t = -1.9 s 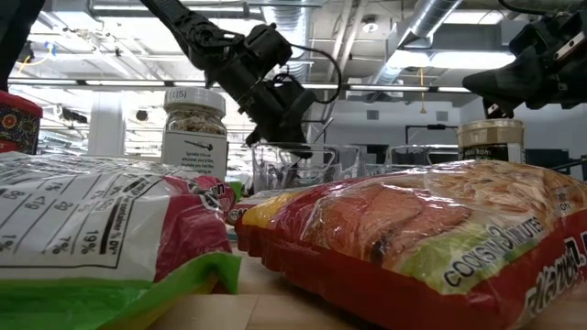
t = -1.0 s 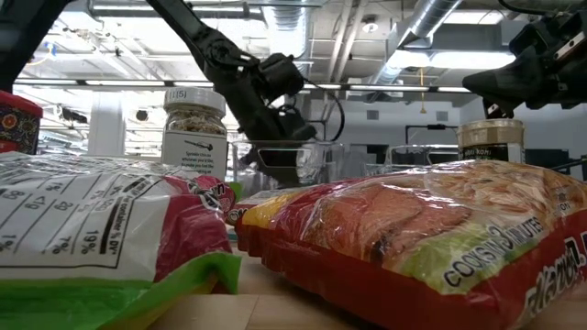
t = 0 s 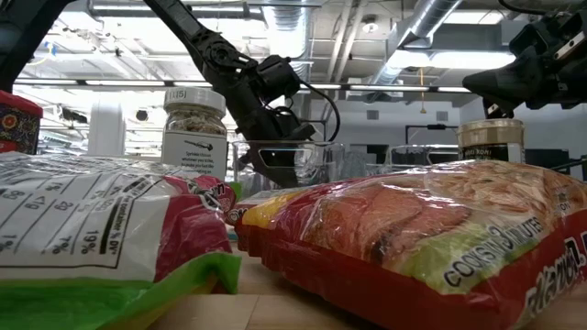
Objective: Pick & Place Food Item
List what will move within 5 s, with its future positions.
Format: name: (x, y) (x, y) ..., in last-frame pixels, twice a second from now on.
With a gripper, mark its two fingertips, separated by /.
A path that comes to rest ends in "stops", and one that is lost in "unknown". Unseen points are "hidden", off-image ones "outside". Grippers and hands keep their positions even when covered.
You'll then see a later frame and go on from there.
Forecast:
robot's left gripper: (290, 187)/(294, 186) (297, 147)/(302, 143) (283, 25)/(286, 16) outside outside outside outside outside outside outside outside

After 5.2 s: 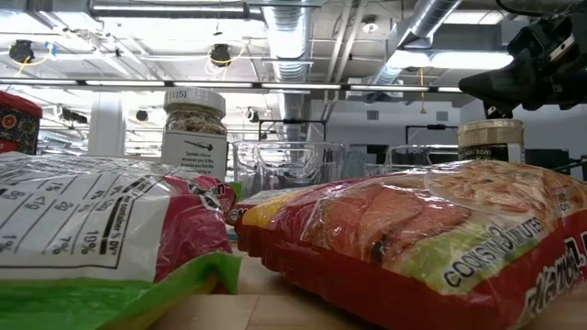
robot's left gripper: outside outside outside (42, 39)/(42, 39) outside outside outside outside/(29, 61) outside/(44, 115) outside/(39, 140) outside/(15, 138)

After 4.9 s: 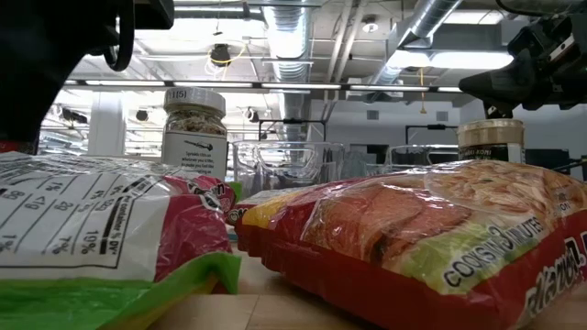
red spice tin: (14, 147) (16, 147) (14, 147) (13, 147) (11, 145) (18, 95) (28, 32) (89, 52) (140, 83) (150, 102) (149, 132)
robot's left gripper: outside/(18, 138) outside/(13, 137) outside/(9, 137) outside/(9, 136) outside/(5, 136) outside/(7, 42) outside/(57, 11) (89, 47)/(128, 45) (133, 77)/(162, 76) (144, 91)/(170, 91) (141, 126)/(166, 125)

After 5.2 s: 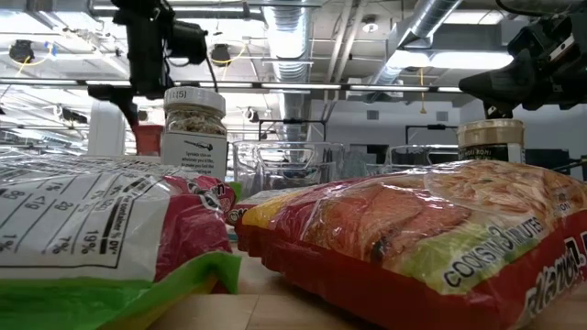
red spice tin: (149, 148) (144, 163) hidden hidden hidden hidden hidden hidden hidden hidden hidden
robot's left gripper: (140, 140)/(165, 139) (134, 155)/(160, 154) (132, 165)/(159, 165) (135, 168)/(163, 166) (135, 166)/(165, 164) (144, 138)/(173, 130) (159, 92)/(182, 73) (202, 36)/(210, 2) outside outside outside

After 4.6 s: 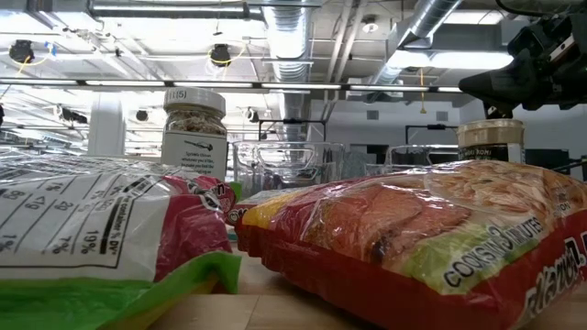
robot's left gripper: outside outside (138, 48)/(148, 21) (162, 26)/(160, 3) (194, 24)/outside (221, 8)/outside outside outside outside (237, 7)/outside (188, 81)/(195, 64)

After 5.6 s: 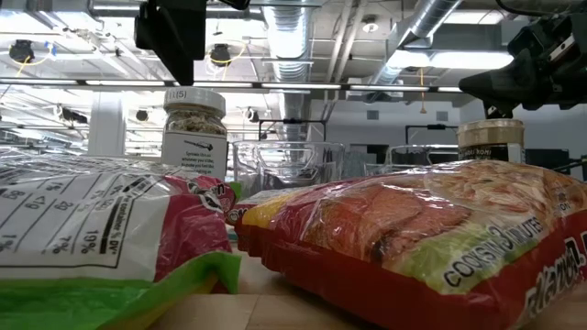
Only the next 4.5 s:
seasoning jar with white lid: (194, 153) (195, 152) (196, 152) (195, 152) (193, 153) (193, 153) (185, 155) (180, 157) (176, 158) (175, 159)
robot's left gripper: (189, 86)/(198, 62) (201, 102)/(213, 59) (199, 124)/(209, 86) (200, 123)/(212, 86) (198, 127)/(206, 91) (196, 150)/(205, 128) (193, 154)/(203, 142) (182, 156)/(188, 147) stops

